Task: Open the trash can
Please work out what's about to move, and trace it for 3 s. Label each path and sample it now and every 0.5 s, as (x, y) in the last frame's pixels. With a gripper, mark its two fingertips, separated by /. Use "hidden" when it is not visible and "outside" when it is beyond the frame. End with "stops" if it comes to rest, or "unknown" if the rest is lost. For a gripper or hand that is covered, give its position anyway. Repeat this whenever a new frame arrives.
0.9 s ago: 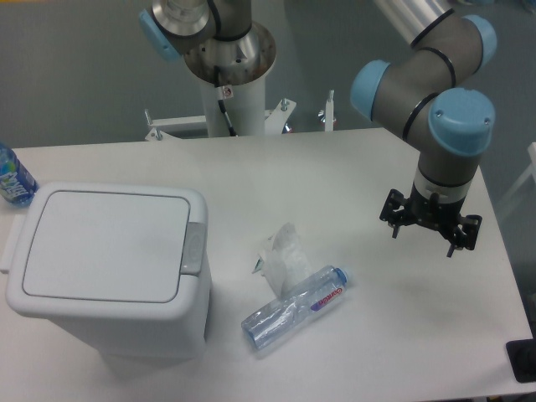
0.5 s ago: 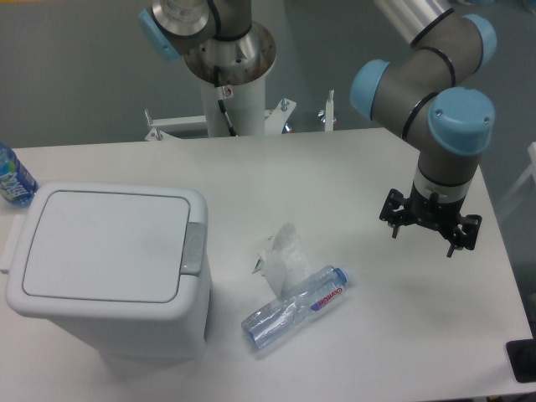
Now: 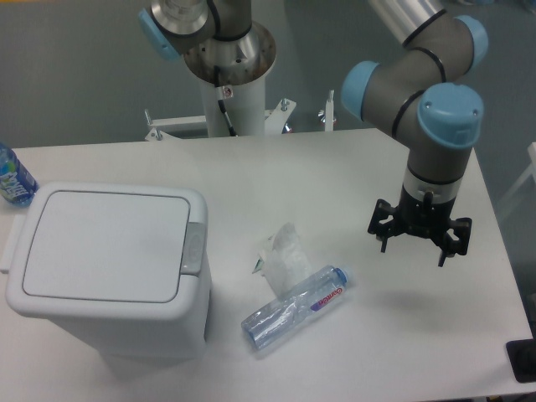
white trash can lid: (106, 245) (106, 245) (106, 245) (106, 245) (106, 245) (28, 211) (25, 212)
gripper: (440, 258)/(389, 244) (401, 273)/(345, 267) (343, 270)/(280, 262) (277, 269)/(212, 258) (266, 266)/(203, 256) (262, 260)/(202, 250) (278, 259)/(215, 250)

